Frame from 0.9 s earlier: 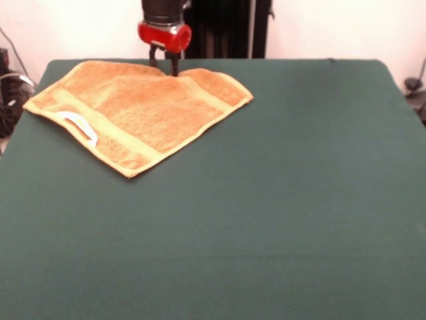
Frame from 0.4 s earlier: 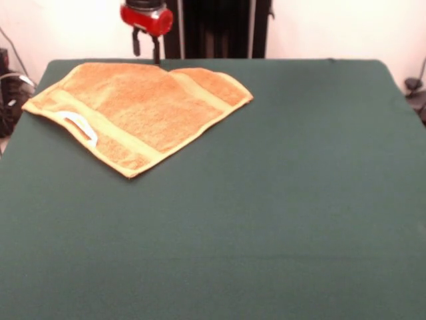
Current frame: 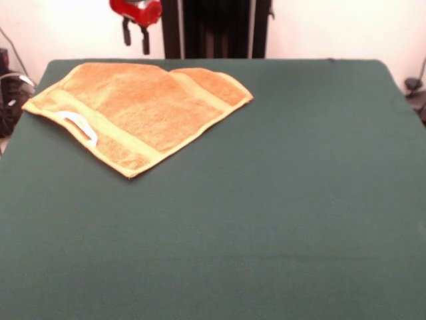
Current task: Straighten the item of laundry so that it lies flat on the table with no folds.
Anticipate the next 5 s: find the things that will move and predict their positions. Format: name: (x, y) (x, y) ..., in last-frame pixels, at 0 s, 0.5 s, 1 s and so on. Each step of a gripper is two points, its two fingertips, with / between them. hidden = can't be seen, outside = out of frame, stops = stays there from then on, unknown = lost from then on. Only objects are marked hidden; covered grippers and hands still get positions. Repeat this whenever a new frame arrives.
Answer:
gripper: (149, 51)/(136, 44) (152, 53)/(138, 47) (171, 65)/(155, 60) (171, 74)/(155, 69) (167, 80)/(151, 75) (164, 79)/(148, 75) (152, 76)/(135, 71) (152, 78)/(134, 72) (174, 110)/(156, 106) stops

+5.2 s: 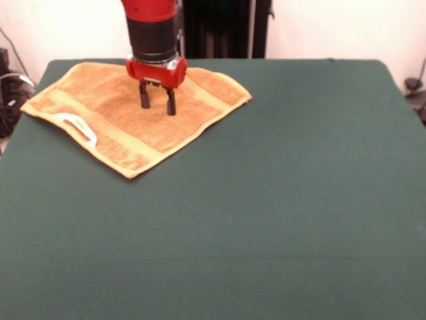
orange towel: (133, 109) (134, 109) (146, 110) (171, 112) (193, 116) (191, 117) (184, 120) (181, 121) stops
gripper: (174, 113)/(156, 108) (175, 113)/(156, 108) (188, 113)/(168, 107) (215, 116)/(195, 110) (237, 121)/(217, 116) (231, 124)/(212, 119) (219, 126)/(200, 122) (192, 127)/(170, 125) (169, 122)/(141, 121) (205, 120)/(179, 119) (232, 122)/(212, 119)

